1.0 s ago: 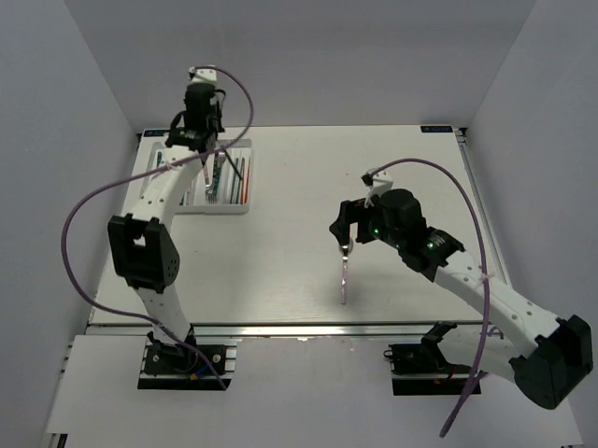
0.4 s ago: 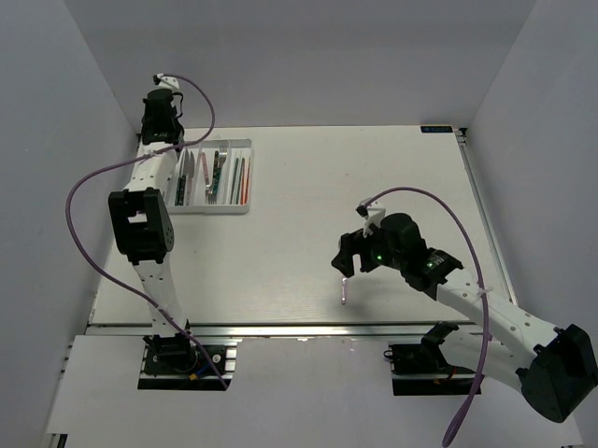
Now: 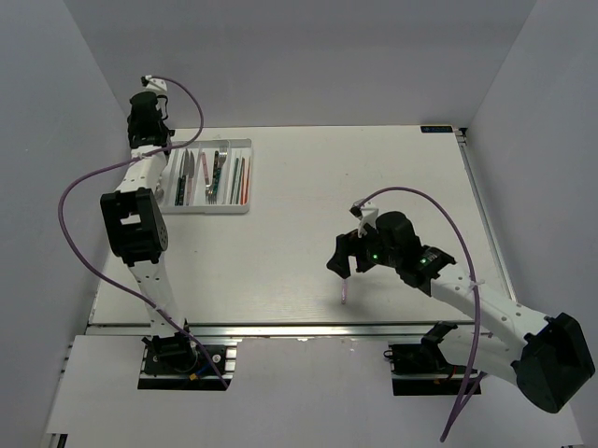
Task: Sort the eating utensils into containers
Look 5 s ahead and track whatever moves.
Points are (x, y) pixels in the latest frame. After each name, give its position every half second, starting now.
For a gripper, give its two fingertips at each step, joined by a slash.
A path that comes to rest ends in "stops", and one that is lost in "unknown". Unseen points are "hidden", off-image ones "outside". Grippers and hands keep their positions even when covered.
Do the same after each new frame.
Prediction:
pink-handled spoon: (345, 271) (345, 271) (345, 271) (345, 271) (344, 271) (338, 270) (324, 257) (312, 253) (309, 249) hidden hidden
robot's left gripper: (130, 119)/(130, 119) (137, 138)/(138, 138) (133, 136)/(146, 140) (124, 133)/(153, 132) (130, 93)/(161, 80) (169, 169)/(196, 157) (261, 218)/(279, 210) (296, 219)/(302, 209) (305, 216)/(305, 216) (264, 153)/(264, 153) (171, 125)/(171, 125)
robot's right gripper: (327, 264)/(348, 252) (325, 269)/(346, 256) (326, 271)/(346, 259) (328, 264)/(351, 256) (335, 256)/(358, 254) (336, 264)/(343, 263) (325, 261)/(326, 260) (306, 251)/(307, 251) (304, 245)/(305, 245) (315, 235)/(343, 230) (330, 244)/(358, 237)

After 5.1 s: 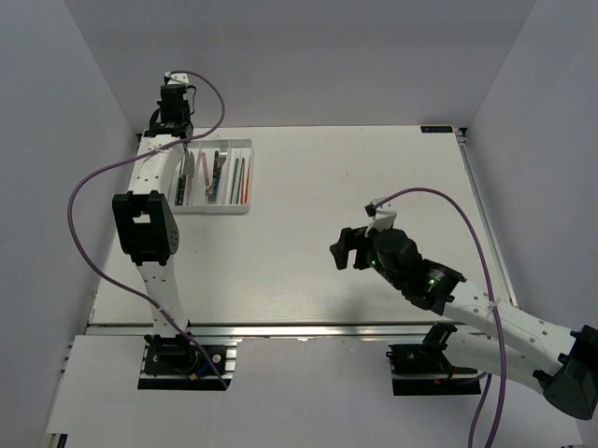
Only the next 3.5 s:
robot's left gripper: (171, 126)/(171, 126) (139, 131)/(139, 131) (152, 138)/(152, 138) (153, 154)/(158, 152) (141, 152)/(165, 143) (109, 128)/(139, 108) (159, 231)/(188, 218) (150, 234)/(179, 217)
robot's right gripper: (331, 246)/(359, 239) (329, 258)/(356, 249) (324, 260)/(350, 251) (324, 259)/(350, 250) (324, 259)/(350, 250) (344, 237)/(374, 230) (378, 228)/(412, 225) (378, 244)/(410, 241)

